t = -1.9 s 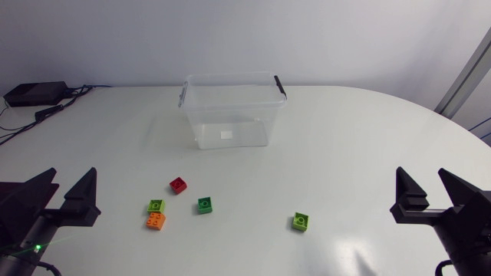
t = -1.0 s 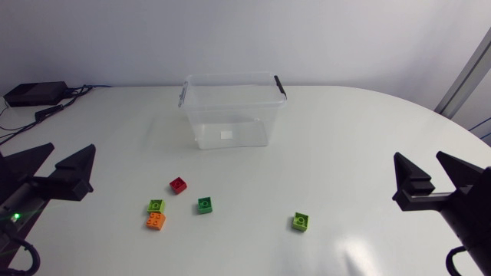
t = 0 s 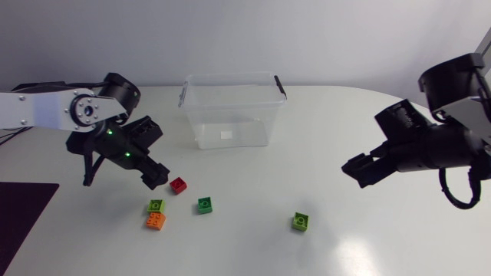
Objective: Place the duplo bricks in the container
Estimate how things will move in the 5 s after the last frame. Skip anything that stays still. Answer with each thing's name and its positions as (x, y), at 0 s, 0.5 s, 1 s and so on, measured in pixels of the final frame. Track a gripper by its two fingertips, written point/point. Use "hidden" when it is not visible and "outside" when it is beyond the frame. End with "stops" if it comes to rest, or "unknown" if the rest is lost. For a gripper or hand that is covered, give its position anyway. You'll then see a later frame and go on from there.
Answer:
red duplo brick: (178, 185) (178, 185) (179, 184) (179, 184) (184, 144) (189, 104) (199, 77) (214, 117) (244, 126) stops
lime green duplo brick: (300, 222) (300, 222) (300, 222) (300, 222) hidden hidden (301, 187) (285, 144) (265, 91) hidden hidden
robot's left gripper: (146, 167)/(167, 186) (166, 177)/(181, 193) (173, 184)/(183, 195) (173, 185)/(179, 192) (173, 138)/(180, 144) (181, 101)/(189, 106) (194, 85)/(203, 88) (200, 82)/(219, 88) (155, 77)/(182, 84) (128, 131)/(155, 145) (122, 172)/(149, 188)
robot's right gripper: (340, 174)/(370, 158) (325, 199)/(345, 172) (316, 209)/(332, 180) (312, 228)/(319, 198) (300, 238)/(304, 209) (298, 232)/(300, 219) (298, 200)/(300, 189) (280, 157)/(285, 147) (260, 102)/(267, 94) (250, 65)/(259, 59) (244, 59)/(253, 54)

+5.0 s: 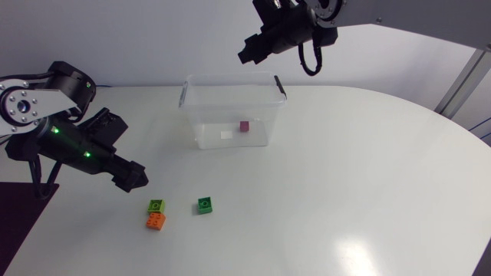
lime green duplo brick: (156, 207) (156, 207) (156, 207) (156, 207) (153, 206) (151, 189) (148, 152) (153, 123) (162, 99) (180, 75) (201, 71)
dark green duplo brick: (205, 205) (205, 205) (205, 205) (205, 205) (205, 205) (205, 205) (205, 205) (205, 205) hidden hidden (231, 167)
robot's left gripper: (122, 172)/(149, 188) (129, 185)/(156, 201) (133, 202)/(161, 210) (140, 205)/(168, 210) (147, 209)/(162, 212) (148, 192)/(158, 194) (143, 154)/(153, 158) (150, 123)/(158, 128) (157, 96)/(164, 100) (174, 73)/(181, 77) (197, 59)/(205, 62)
robot's right gripper: (244, 59)/(253, 54) (241, 62)/(267, 49) (257, 96)/(288, 82) (252, 122)/(283, 108) (253, 122)/(283, 108) (222, 188)/(240, 157) (214, 225)/(217, 191) (208, 223)/(208, 194) (206, 220)/(206, 200) (211, 217)/(211, 207) (234, 187)/(234, 175)

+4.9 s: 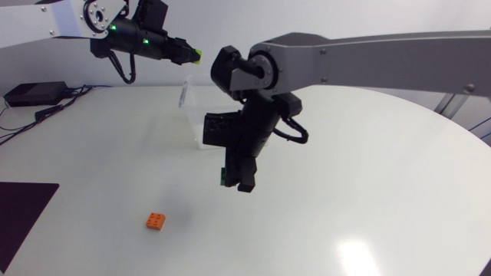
lime green duplo brick: (195, 56) (225, 132) (232, 131) stops
dark green duplo brick: (228, 176) (242, 131) (239, 72) (238, 62) (240, 85) (242, 129) stops
orange duplo brick: (156, 221) (156, 221) (156, 221) (156, 221) (156, 221) (156, 221) (156, 221) (166, 186) (178, 134) hidden hidden
robot's left gripper: (193, 59)/(201, 61) (184, 86)/(206, 93) (134, 134)/(160, 147) (123, 181)/(147, 197) (126, 201)/(150, 220) (137, 217)/(163, 230) (149, 222)/(161, 226) (159, 196)/(169, 201) (172, 130)/(182, 134) (189, 85)/(200, 88) (204, 59)/(214, 61)
robot's right gripper: (228, 190)/(228, 179) (241, 145)/(243, 135) (236, 84)/(241, 75) (236, 53)/(244, 47) (236, 66)/(247, 60) (254, 54)/(283, 40) (304, 46)/(345, 28) (360, 87)/(405, 72) (377, 126)/(425, 115) (385, 144)/(433, 138) (382, 156)/(428, 152)

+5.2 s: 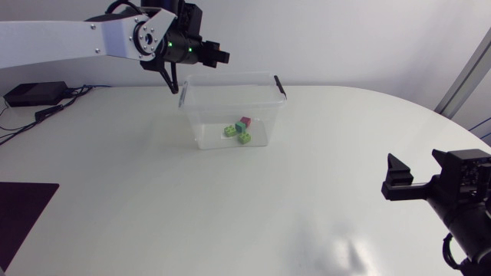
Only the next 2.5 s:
robot's left gripper: (208, 56)/(220, 59) (179, 53)/(209, 63) (115, 46)/(156, 59) (69, 73)/(118, 89) (46, 113)/(97, 129) (57, 154)/(103, 162)
robot's right gripper: (383, 158)/(429, 155) (385, 167)/(432, 163) (394, 170)/(444, 168) (397, 176)/(448, 174) (397, 175)/(447, 173) (386, 174)/(432, 172)

